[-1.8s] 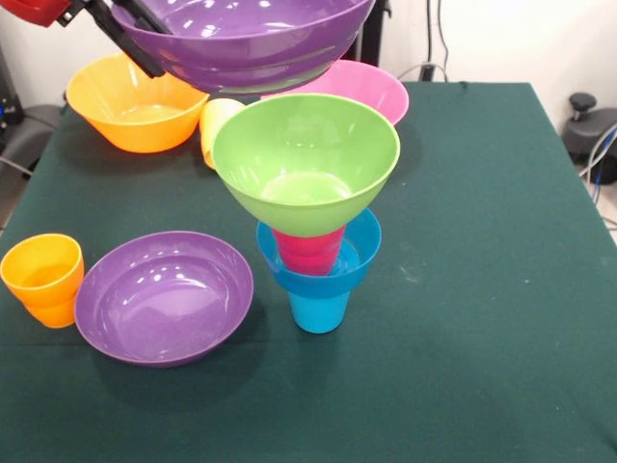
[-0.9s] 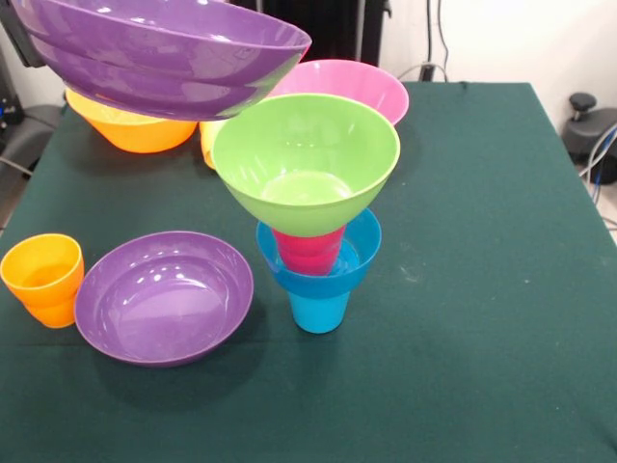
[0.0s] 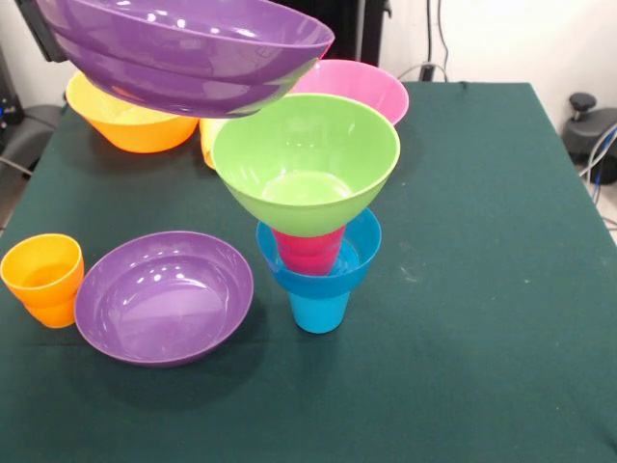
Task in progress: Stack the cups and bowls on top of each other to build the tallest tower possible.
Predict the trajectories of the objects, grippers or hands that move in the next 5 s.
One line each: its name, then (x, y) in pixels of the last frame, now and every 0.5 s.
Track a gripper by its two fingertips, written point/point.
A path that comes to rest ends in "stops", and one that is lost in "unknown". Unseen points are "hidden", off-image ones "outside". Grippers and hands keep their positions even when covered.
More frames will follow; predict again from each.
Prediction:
purple shallow bowl: (182, 45) (216, 46) (241, 49) (248, 52) (271, 70) (300, 98) (321, 116) (325, 120) (325, 124) (309, 126) (292, 120)
gripper: (51, 58)/(51, 58) (79, 62)/(79, 62) (112, 68)/(112, 68) (106, 74)/(106, 74) (142, 92)/(142, 92) (187, 130)/(187, 130) (217, 149)/(217, 149) (237, 156)/(237, 156) (232, 158)/(232, 158) (220, 160)/(220, 160) (207, 155)/(207, 155)

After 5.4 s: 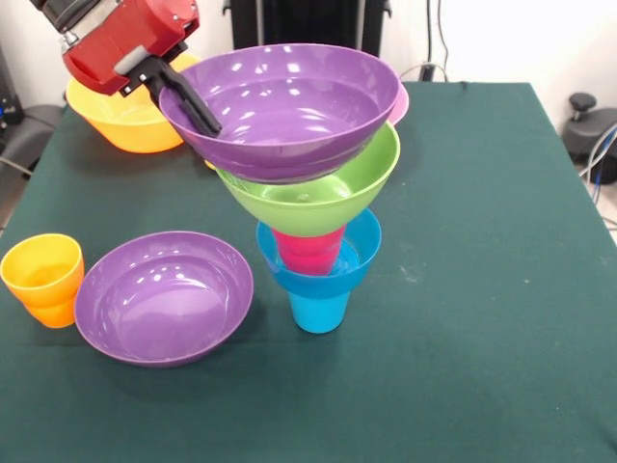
purple shallow bowl: (280, 112) (289, 107) (301, 103) (307, 103) (310, 106) (312, 109) (309, 112) (303, 115) (296, 121) (299, 123) (305, 123)
green bowl: (306, 162) (305, 162) (304, 162) (305, 162) (304, 162) (302, 160) (298, 158) (293, 157) (289, 162) (291, 161) (295, 161)
gripper: (203, 145)/(203, 145) (215, 138)/(215, 138) (233, 133)/(233, 133) (235, 133)/(235, 133) (241, 137)/(241, 137) (246, 141)/(246, 141) (243, 142)/(243, 142) (237, 145)/(237, 145) (225, 151)/(225, 151) (229, 154)/(229, 154) (235, 155)/(235, 155)

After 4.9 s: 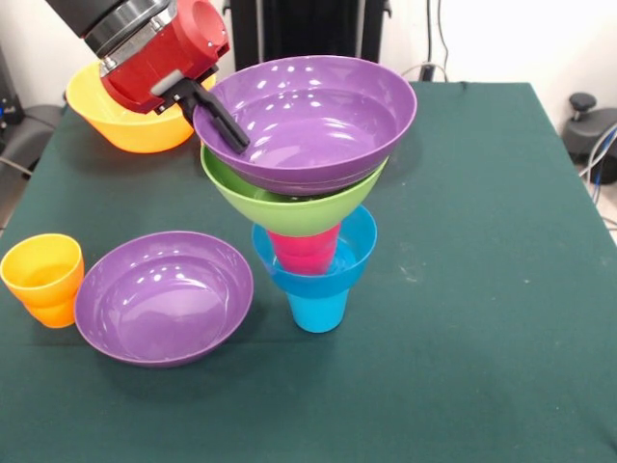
purple shallow bowl: (305, 123) (300, 126) (279, 136) (270, 141) (270, 142) (269, 146) (271, 150) (270, 155) (272, 155) (279, 158) (283, 162)
green bowl: (295, 161) (291, 163) (276, 176) (270, 180) (270, 181) (269, 186) (271, 188) (270, 193) (272, 193) (276, 196) (279, 199)
pink cup: (304, 236) (301, 238) (294, 245) (291, 248) (291, 248) (291, 251) (292, 252) (292, 255) (293, 255) (296, 257) (298, 258)
small blue bowl: (314, 246) (313, 247) (306, 252) (304, 254) (303, 254) (303, 256) (304, 257) (304, 258) (305, 258) (308, 260) (309, 261)
gripper: (235, 155)/(235, 155) (234, 155)/(234, 155) (208, 165)/(208, 165) (198, 168)/(198, 168) (199, 168)/(199, 168) (197, 173)/(197, 173) (199, 175)/(199, 175) (198, 180)/(198, 180) (199, 180)/(199, 180) (208, 182)/(208, 182) (214, 185)/(214, 185)

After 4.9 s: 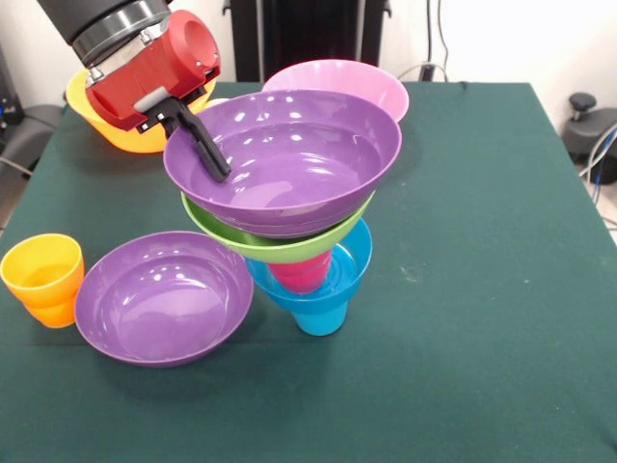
purple shallow bowl: (282, 162) (284, 162) (289, 158) (300, 148) (303, 145) (302, 146) (282, 141) (258, 136) (256, 136) (286, 134) (338, 132)
green bowl: (279, 199) (279, 199) (283, 193) (292, 180) (293, 177) (292, 177) (275, 174) (255, 171) (254, 170) (277, 167) (319, 162)
pink cup: (298, 258) (299, 258) (300, 256) (303, 248) (304, 247) (303, 247) (294, 245) (283, 242) (282, 241) (296, 240) (319, 238)
small blue bowl: (309, 261) (309, 261) (311, 260) (314, 255) (315, 254) (315, 254) (306, 251) (296, 247) (295, 247) (305, 247) (324, 248)
gripper: (213, 185)/(213, 185) (215, 185)/(215, 185) (218, 184)/(218, 184) (230, 174)/(230, 174) (234, 170)/(234, 170) (234, 170)/(234, 170) (236, 169)/(230, 173) (239, 168)/(205, 184) (238, 169)/(205, 185) (261, 166)/(224, 182) (310, 164)/(269, 179)

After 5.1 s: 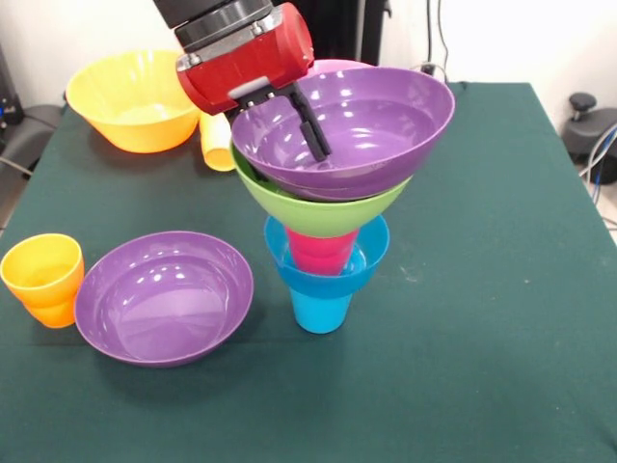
purple shallow bowl: (343, 132) (325, 131) (317, 130) (297, 130) (263, 147) (227, 176) (244, 183) (272, 196) (281, 196) (266, 195) (252, 191)
green bowl: (323, 162) (308, 162) (301, 163) (290, 168) (265, 187) (241, 212) (255, 218) (272, 225) (279, 224) (270, 221) (261, 214)
pink cup: (321, 238) (312, 238) (308, 238) (302, 241) (292, 254) (284, 270) (291, 274) (301, 279) (305, 278) (300, 276) (294, 273)
small blue bowl: (326, 248) (319, 248) (316, 248) (311, 249) (301, 259) (292, 272) (300, 274) (311, 279) (314, 278) (309, 276) (305, 274)
blue cup: (321, 298) (319, 298) (318, 298) (316, 299) (316, 305) (318, 313) (322, 315) stops
gripper: (312, 164)/(271, 179) (298, 165)/(257, 179) (290, 163)/(250, 177) (262, 148)/(220, 160) (247, 143)/(207, 155) (249, 147)/(209, 157) (260, 158)/(219, 168) (287, 179)/(244, 189) (295, 184)/(251, 194) (285, 185)/(242, 193) (266, 185)/(225, 191)

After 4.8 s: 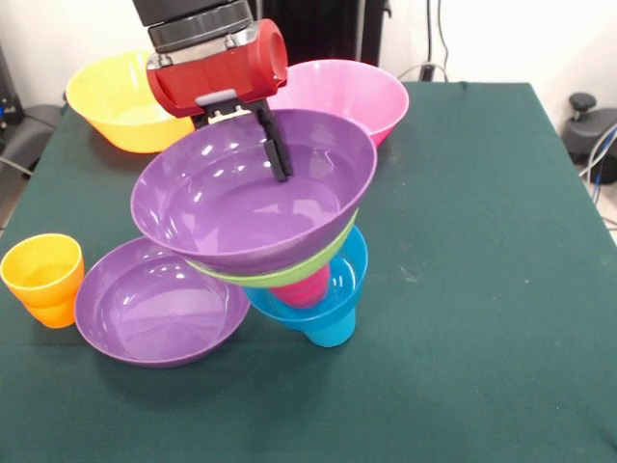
purple shallow bowl: (255, 192) (247, 190) (246, 189) (258, 186) (281, 183) (275, 188) (275, 185) (288, 167) (305, 157) (318, 150) (329, 137)
green bowl: (263, 215) (257, 212) (259, 212) (272, 210) (288, 209) (281, 215) (281, 209) (293, 185) (306, 176) (316, 170) (324, 159)
pink cup: (295, 273) (292, 272) (293, 272) (300, 270) (308, 270) (305, 274) (305, 270) (308, 258) (315, 251) (319, 246) (322, 241)
small blue bowl: (306, 274) (303, 273) (303, 273) (309, 273) (317, 273) (316, 275) (314, 272) (319, 263) (325, 259) (329, 256) (334, 252)
blue cup: (323, 315) (322, 315) (323, 315) (326, 315) (328, 316) (328, 317) (328, 316) (328, 312) (330, 310) stops
gripper: (274, 184)/(232, 192) (264, 185)/(223, 191) (266, 184)/(227, 189) (277, 181)/(238, 185) (302, 180)/(262, 184) (300, 186)/(260, 190) (294, 188)/(254, 191) (292, 182)/(254, 184) (310, 171)/(271, 174) (315, 170)/(276, 173) (324, 158)/(285, 162)

